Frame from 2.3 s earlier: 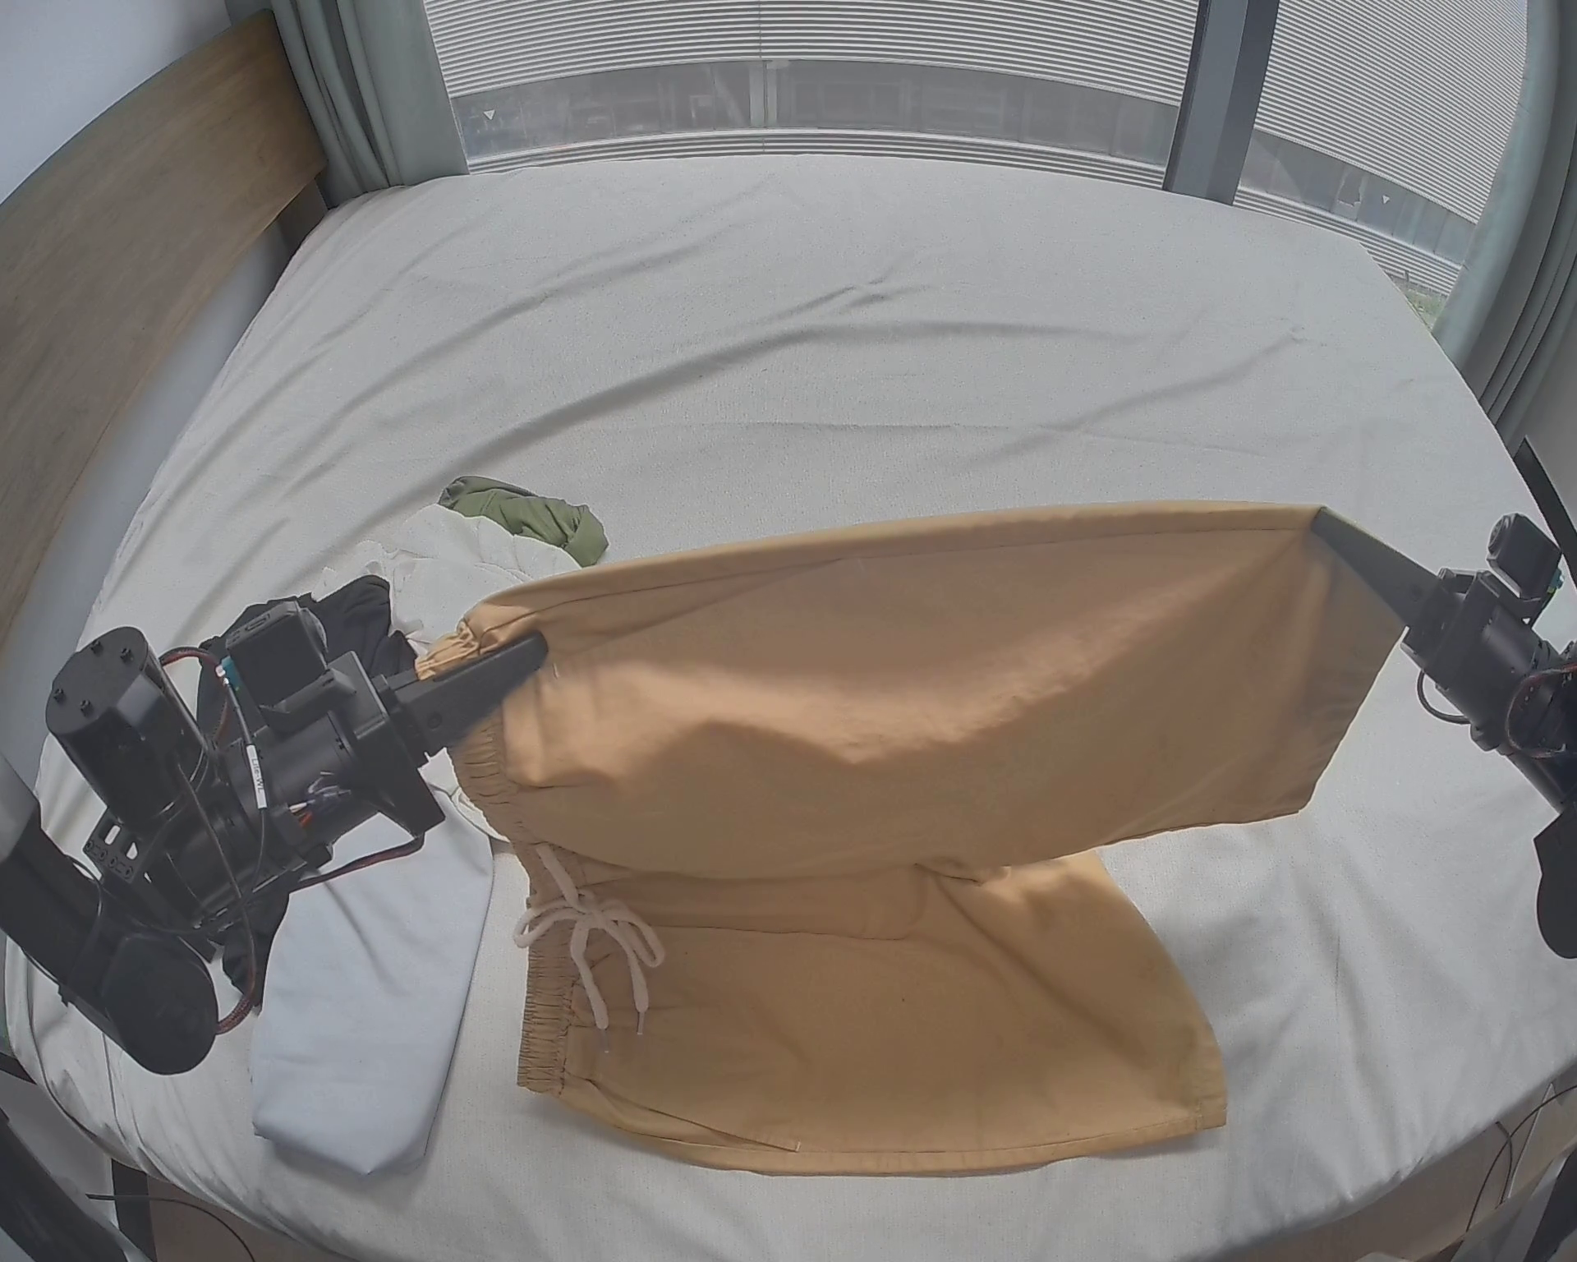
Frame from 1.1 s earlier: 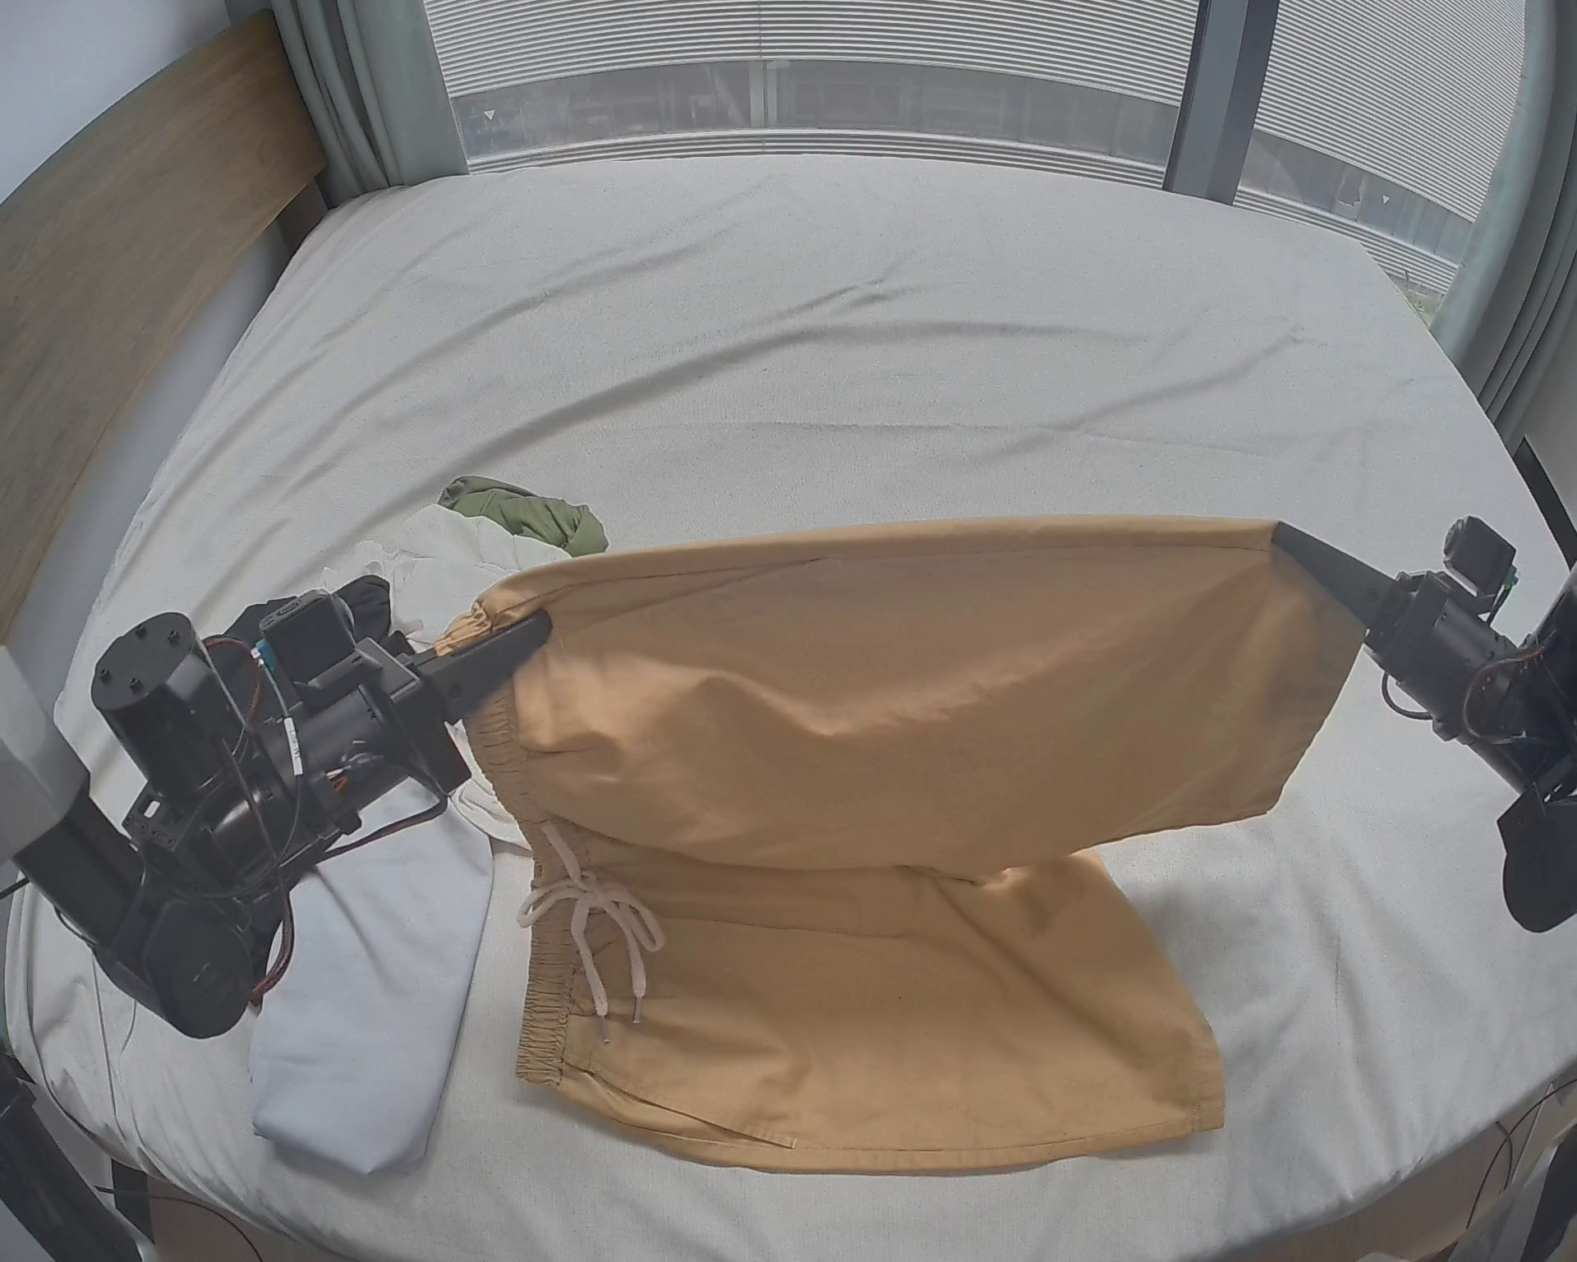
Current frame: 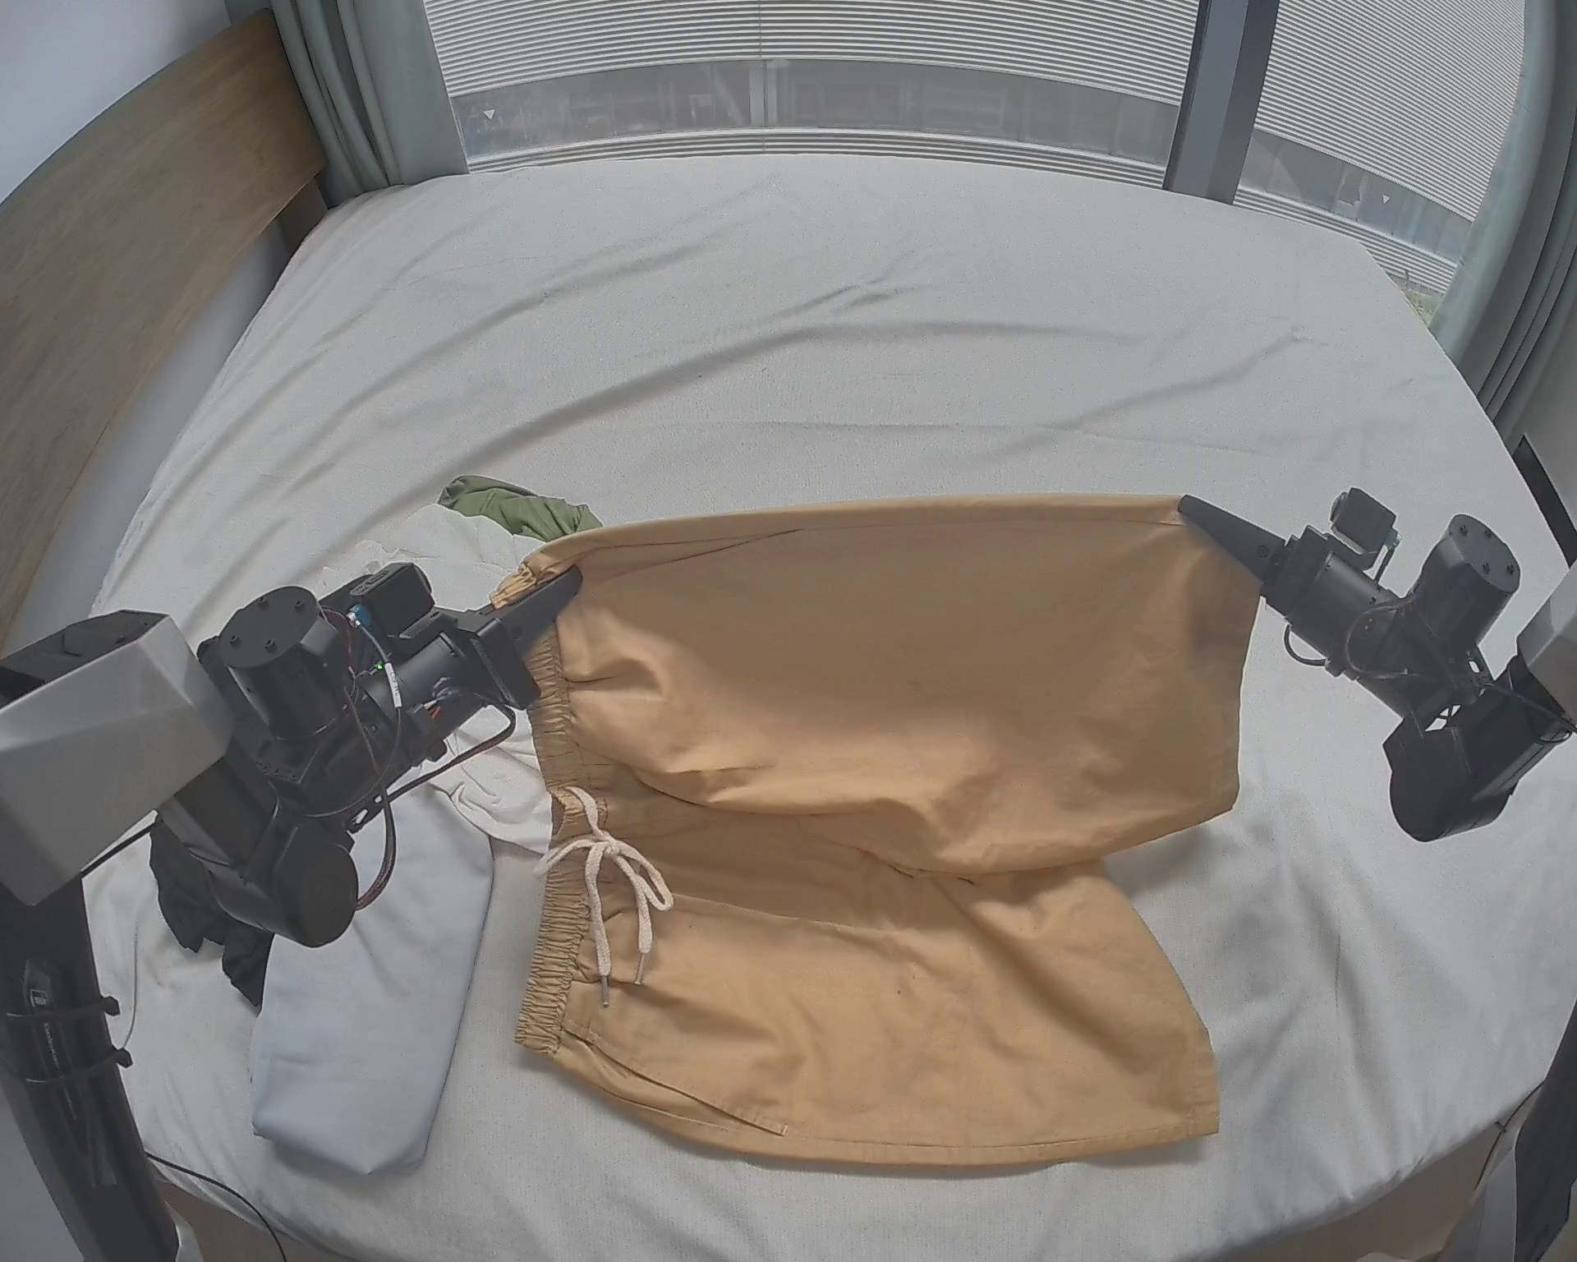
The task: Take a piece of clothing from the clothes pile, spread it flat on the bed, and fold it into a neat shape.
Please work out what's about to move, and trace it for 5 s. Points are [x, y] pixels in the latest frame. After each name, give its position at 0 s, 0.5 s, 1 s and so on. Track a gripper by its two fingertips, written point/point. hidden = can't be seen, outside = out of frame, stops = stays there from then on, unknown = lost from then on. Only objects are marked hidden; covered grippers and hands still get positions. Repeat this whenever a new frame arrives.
tan drawstring shorts: [885, 818] [882, 816] [862, 823] [861, 831] stops
robot's left gripper: [562, 572]/[567, 572] [569, 567]/[574, 567] [546, 559]/[611, 551] [522, 613]/[593, 599] [477, 732]/[549, 720] [470, 785]/[544, 800] [479, 791]/[553, 808] [488, 801]/[563, 819] [491, 806]/[566, 823] stops
robot's right gripper: [1190, 494]/[1191, 495] [1173, 493]/[1174, 494] [1159, 479]/[1173, 498] [1173, 588]/[1196, 608] [1178, 698]/[1208, 705] [1163, 827]/[1196, 837] [1153, 963]/[1196, 954] [1143, 1015]/[1189, 1009] [1117, 1044]/[1160, 1036] [1117, 997]/[1140, 999] [1135, 945]/[1147, 950]

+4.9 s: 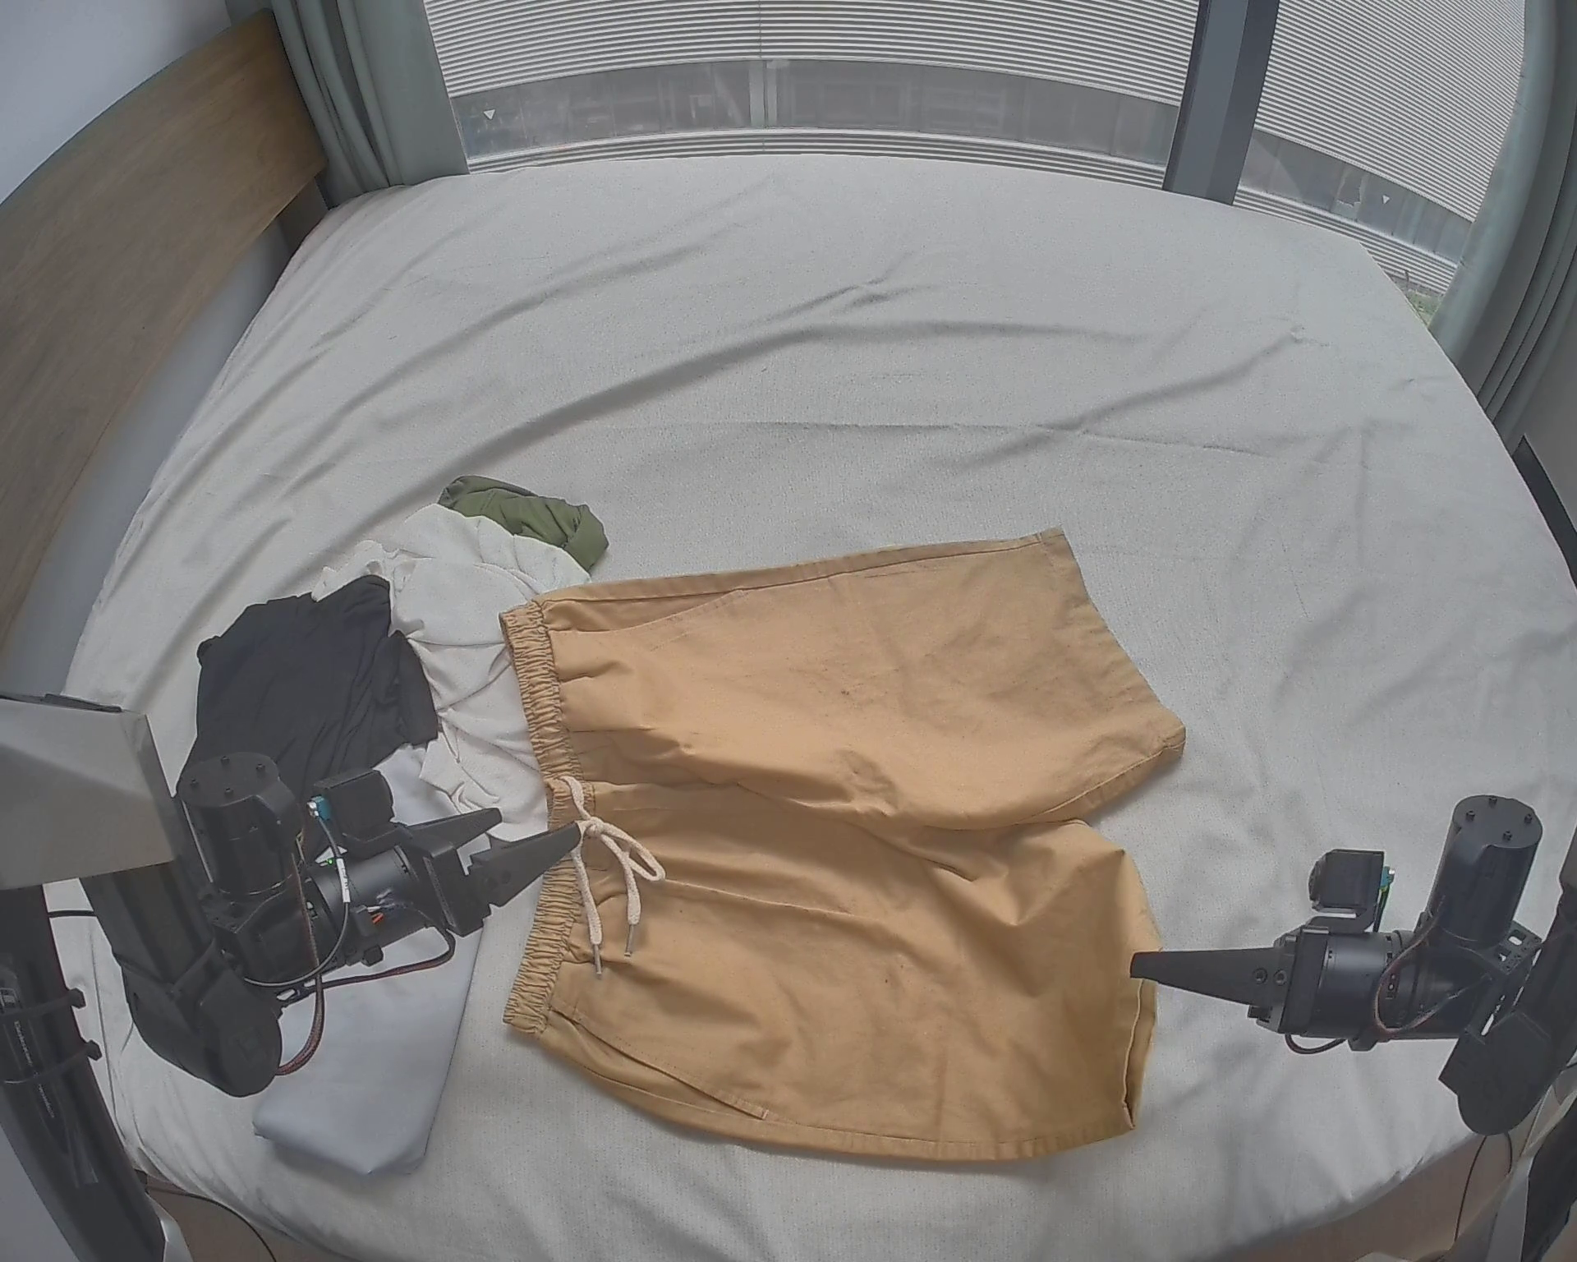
robot's left gripper: [497, 812]/[572, 830] [500, 818]/[575, 836] [502, 822]/[578, 842] [503, 821]/[578, 842] [502, 819]/[578, 839] [507, 831]/[583, 852] [506, 898]/[582, 922] [493, 993]/[570, 1023] [496, 1009]/[573, 1035] [506, 1023]/[583, 1047] [519, 1011]/[581, 1027]
robot's right gripper: [1136, 955]/[1145, 958] [1133, 915]/[1158, 935] [1131, 884]/[1158, 915] [1135, 827]/[1155, 874] [1185, 716]/[1189, 776] [1217, 709]/[1225, 767] [1201, 792]/[1235, 791] [1179, 857]/[1221, 836] [1179, 859]/[1221, 838] [1179, 831]/[1225, 817] [1178, 836]/[1223, 823]

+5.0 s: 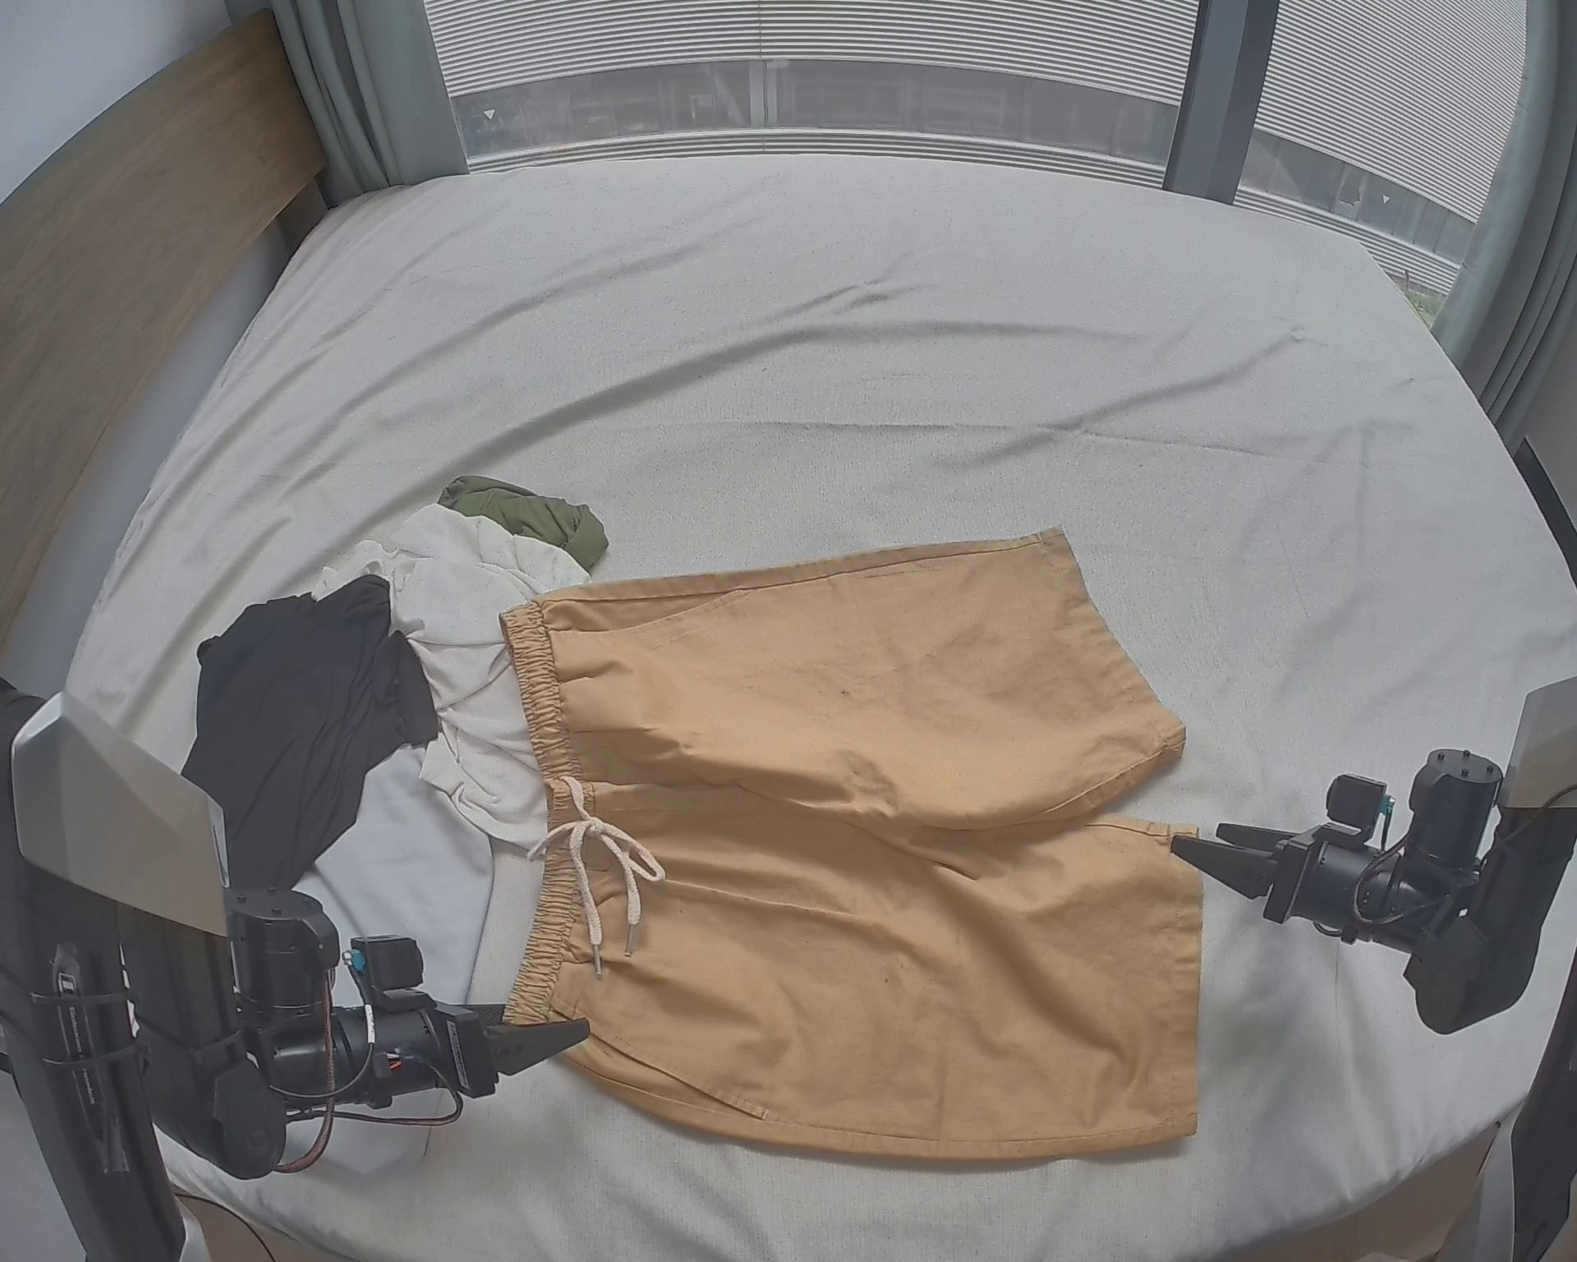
robot's left gripper: [519, 1011]/[581, 1027] [547, 1014]/[553, 1015] [553, 1015]/[559, 1017] [556, 1017]/[562, 1019] [557, 1018]/[563, 1020] [560, 1022]/[566, 1024] [562, 1019]/[568, 1021] [561, 1017]/[568, 1019] [562, 1016]/[568, 1018] [562, 1033]/[568, 1035] [549, 1068]/[555, 1070]
robot's right gripper: [1178, 836]/[1223, 823] [1179, 861]/[1225, 849] [1163, 990]/[1212, 967] [1150, 1089]/[1202, 1055] [1138, 1107]/[1190, 1071] [1156, 1104]/[1163, 1099] [1158, 1099]/[1161, 1097] [1137, 1135]/[1179, 1103] [1153, 1129]/[1178, 1105] [1164, 1125]/[1167, 1122] [1171, 1142]/[1174, 1139]

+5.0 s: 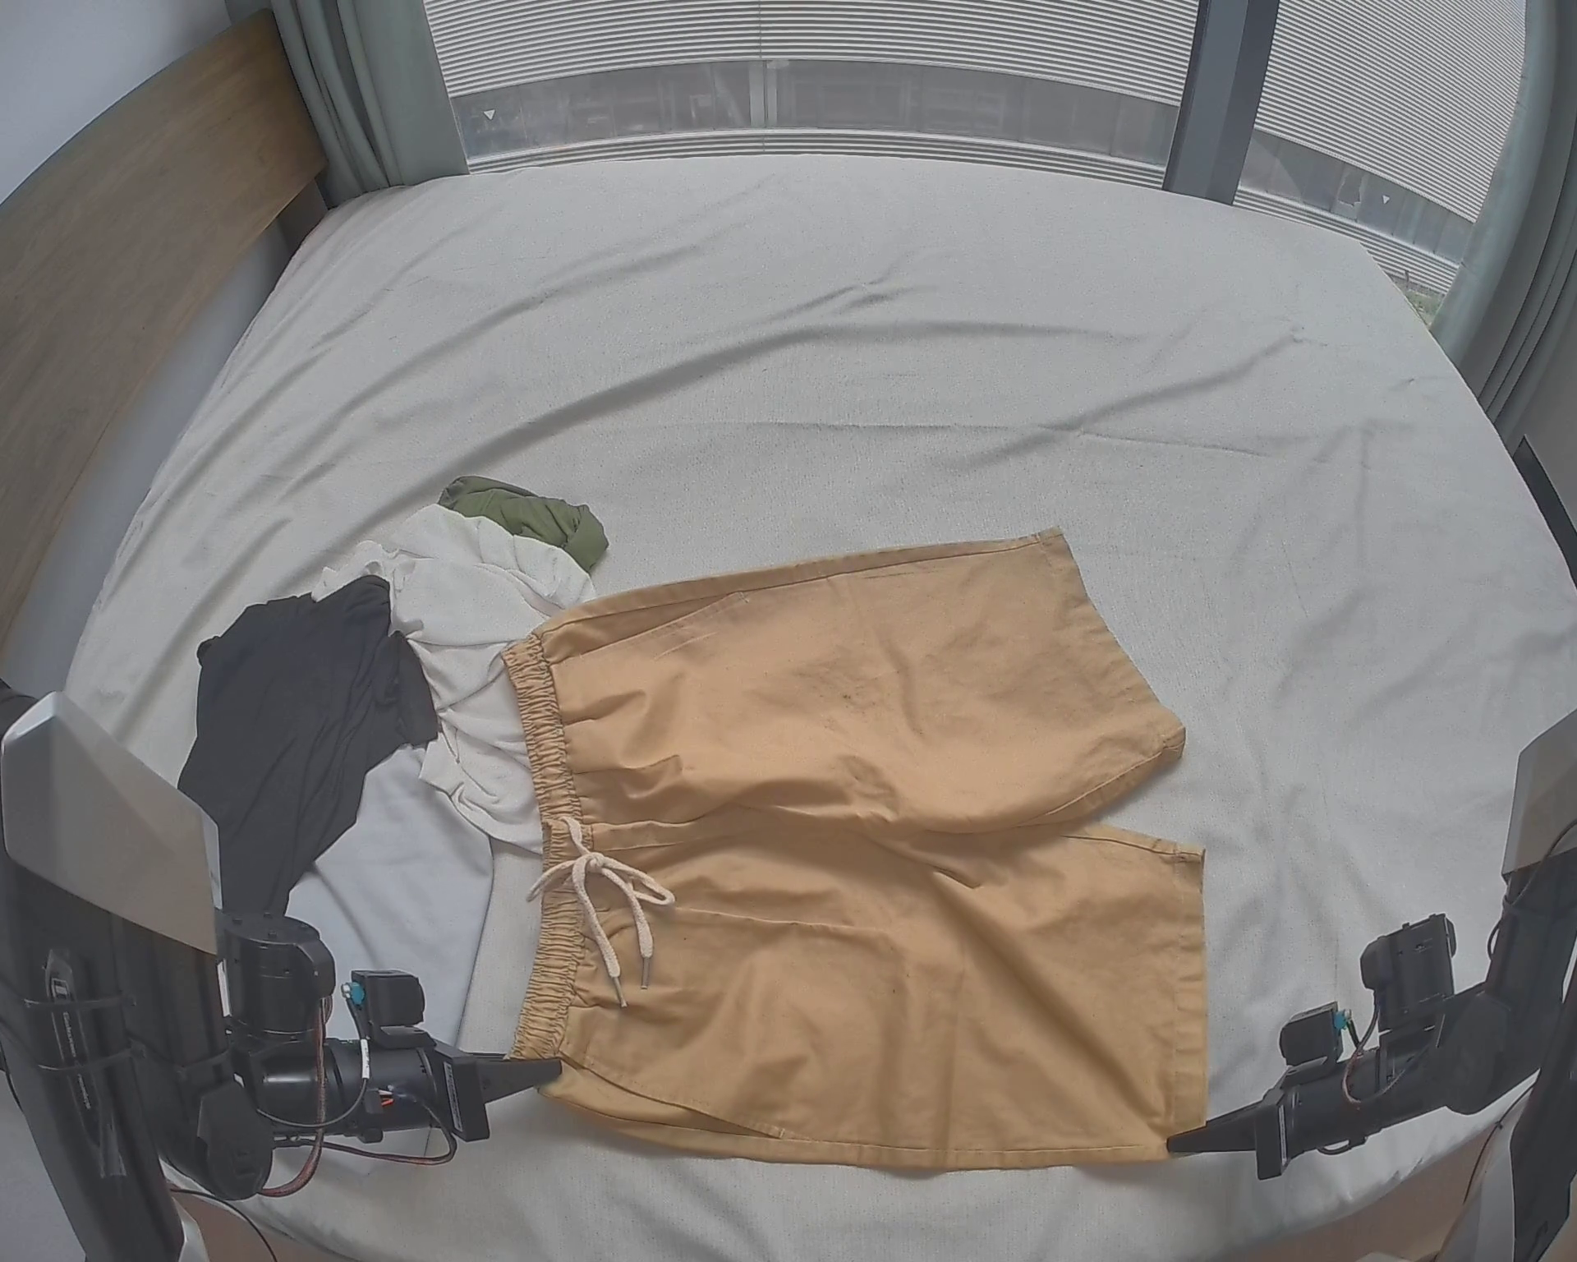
tan drawstring shorts: [872, 863] [872, 890] [872, 878] [864, 838] [880, 804] [893, 781] [896, 765] [895, 754] [890, 739] [887, 725] [877, 725]
robot's left gripper: [549, 1068]/[555, 1070] [541, 1121]/[547, 1124] [552, 1052]/[558, 1055] [566, 975]/[572, 977] [564, 892]/[569, 893] [555, 840]/[561, 840] [546, 799]/[551, 798] [542, 788]/[547, 787] [534, 766]/[540, 764] [531, 749]/[536, 747] [523, 723]/[528, 719]
robot's right gripper: [1171, 1142]/[1174, 1139] [1179, 1169]/[1182, 1166] [1180, 1100]/[1182, 1097] [1198, 923]/[1200, 921] [1209, 818]/[1211, 818] [1228, 728]/[1229, 728] [1232, 653]/[1234, 654] [1208, 640]/[1210, 641] [1196, 569]/[1197, 570] [1171, 534]/[1173, 535] [1137, 535]/[1139, 536]

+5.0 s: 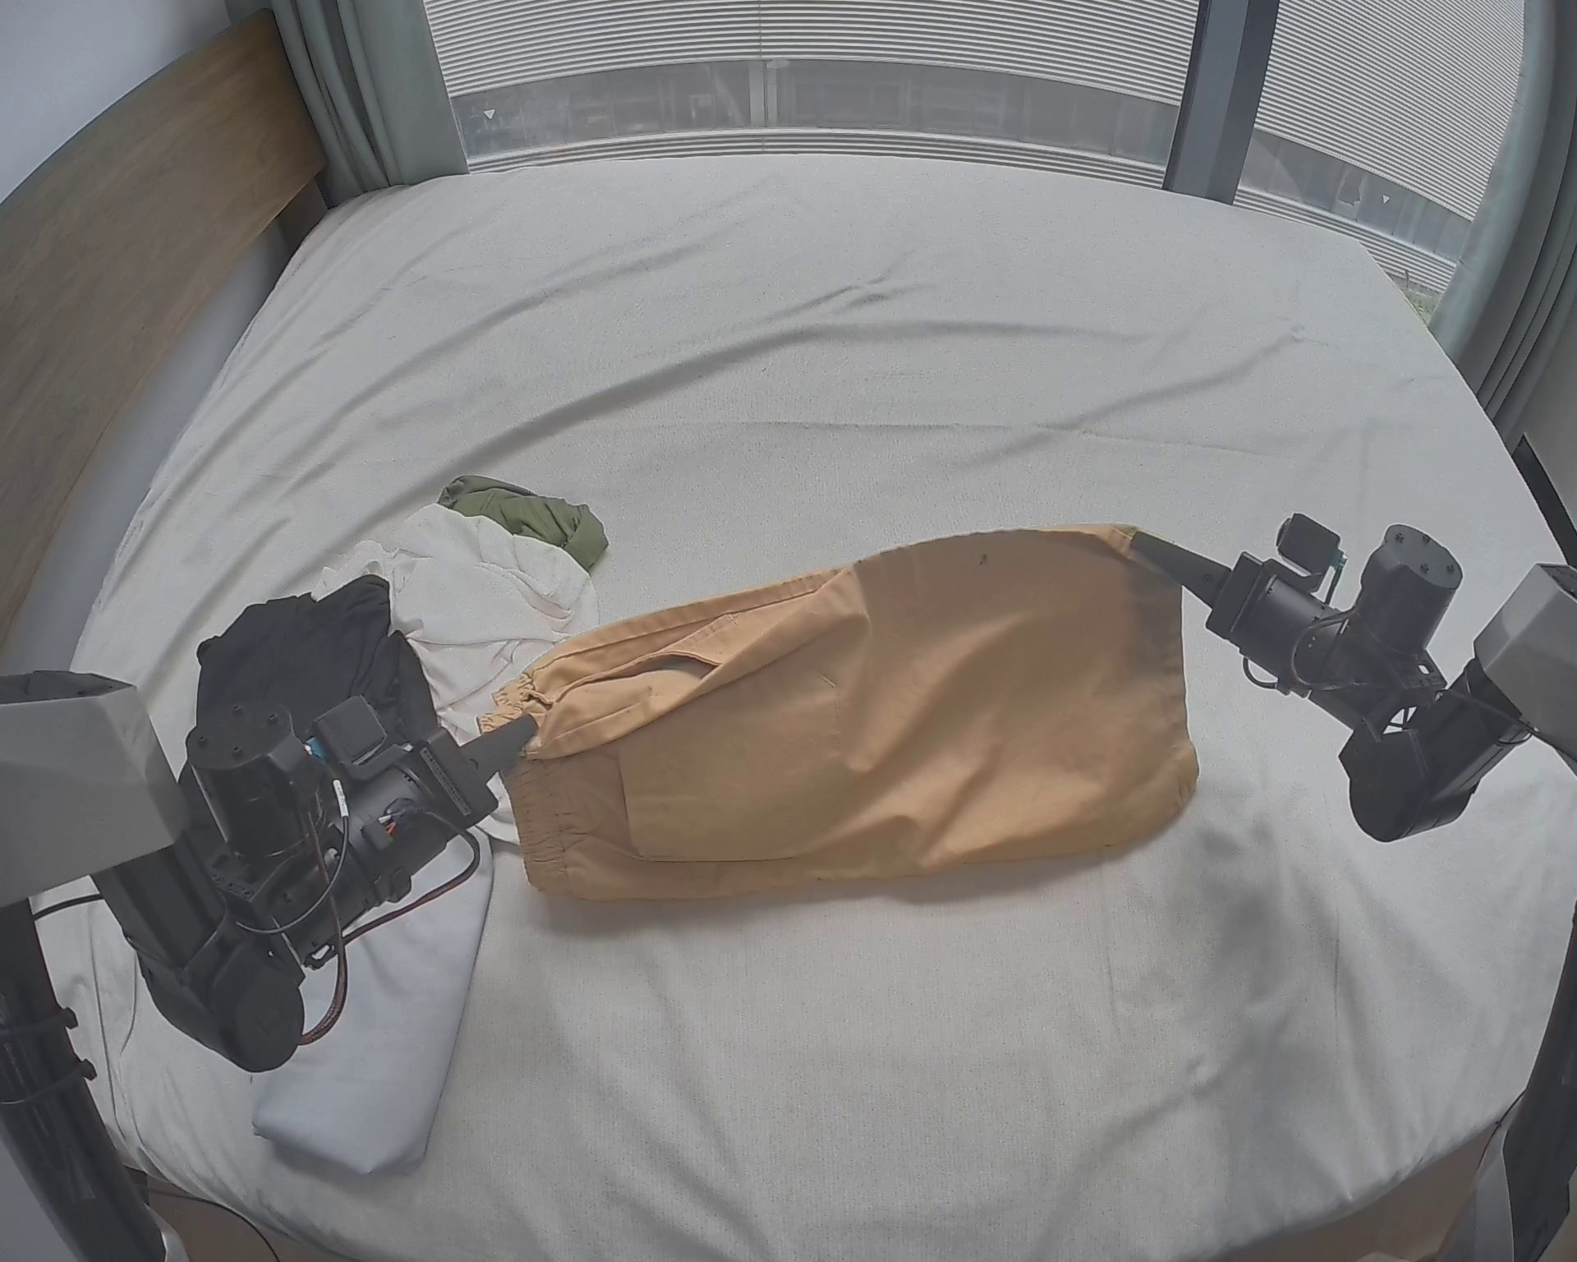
robot's left gripper: [523, 723]/[528, 719] [526, 713]/[532, 709] [523, 702]/[528, 698] [489, 709]/[542, 659] [490, 686]/[554, 626] [526, 738]/[609, 722] [525, 779]/[620, 788] [509, 794]/[612, 828] [503, 791]/[605, 822] stops
robot's right gripper: [1137, 535]/[1139, 536] [1119, 538]/[1121, 539] [1109, 541]/[1111, 543] [1091, 527]/[1125, 548] [1141, 630]/[1175, 650] [1178, 679]/[1210, 708] [1175, 722]/[1214, 739] [1161, 763]/[1202, 785] [1147, 802]/[1191, 828] [1130, 802]/[1179, 828] [1083, 812]/[1133, 829]

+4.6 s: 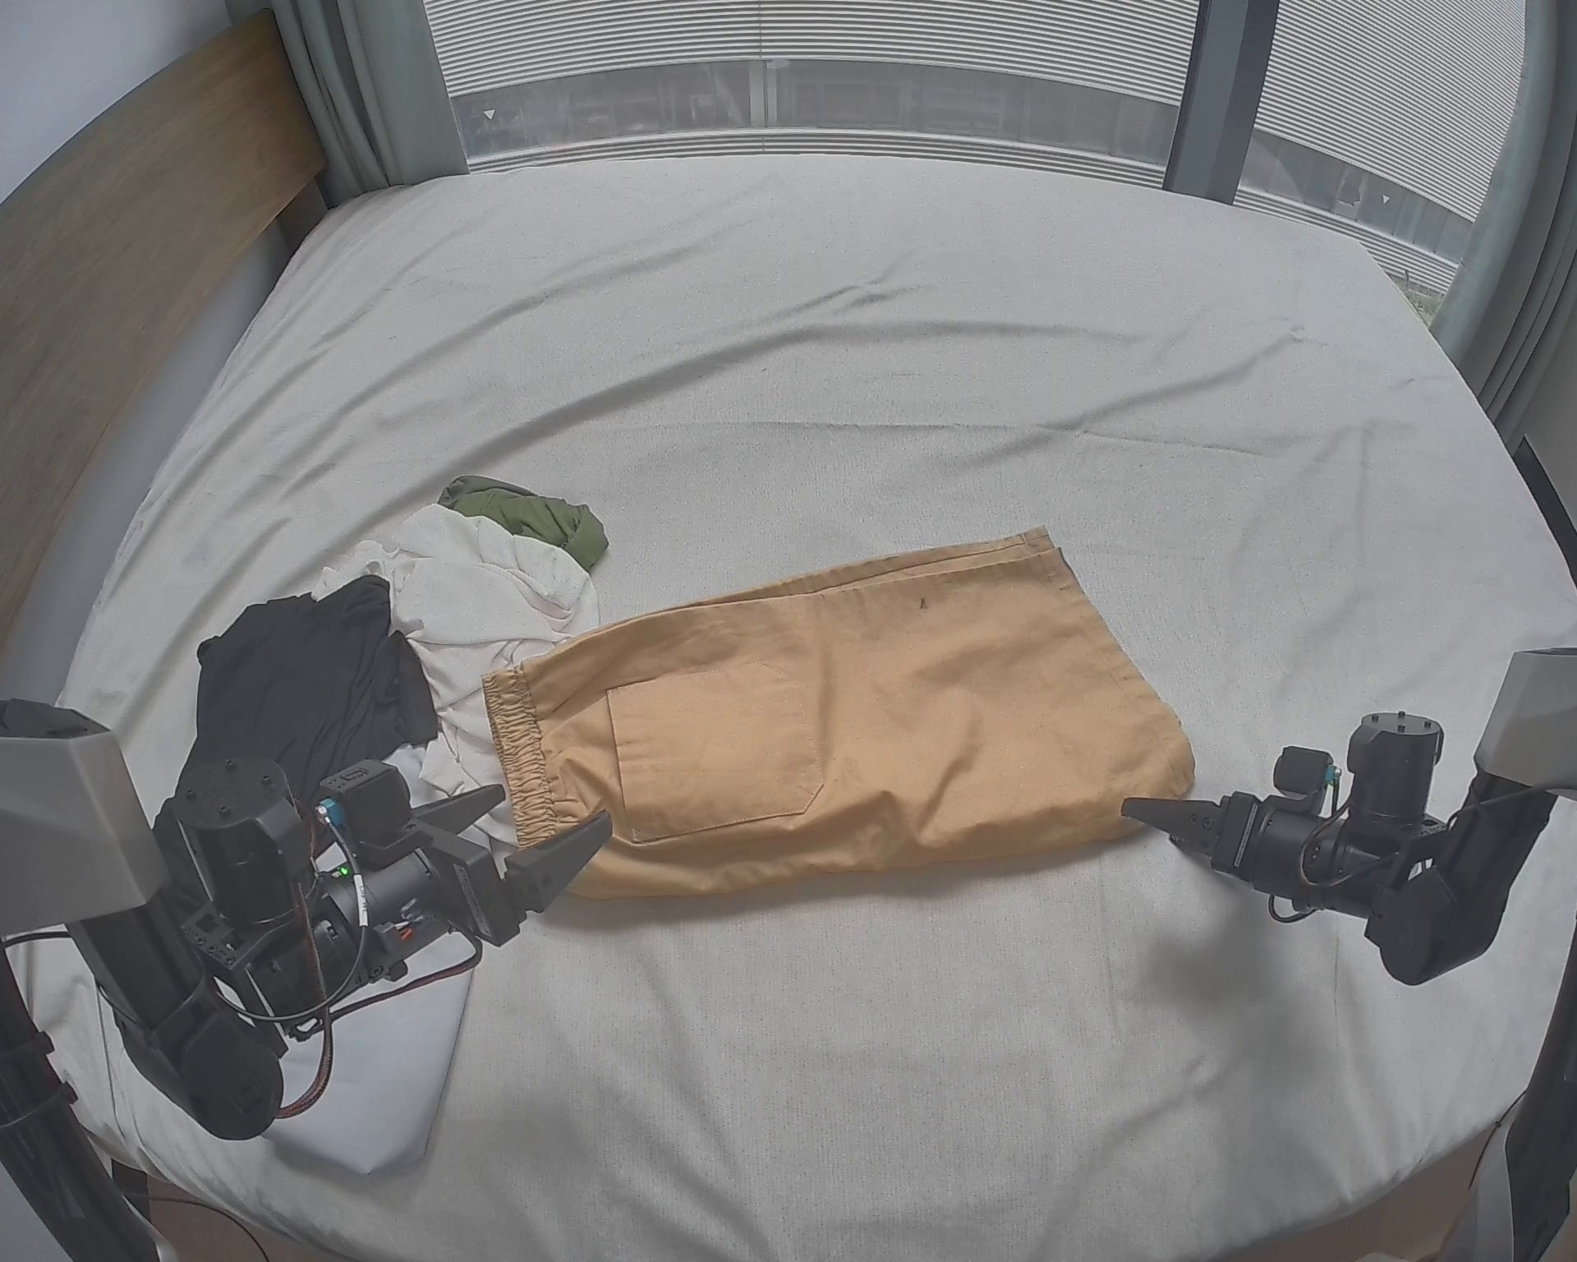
tan drawstring shorts: [848, 732] [848, 732] [848, 732] [848, 732] [849, 734] [856, 746] [862, 757] [874, 776] [907, 821] [941, 866] [961, 892]
robot's right gripper: [1126, 797]/[1174, 821] [1073, 810]/[1123, 826] [1040, 755]/[1088, 779] [1021, 744]/[1071, 766] [1040, 769]/[1044, 771] [1044, 807]/[1049, 808] [1063, 844]/[1068, 845] [1077, 874]/[1082, 875] [1123, 945]/[1129, 944] [1158, 992]/[1164, 990] [1172, 1044]/[1178, 1042]

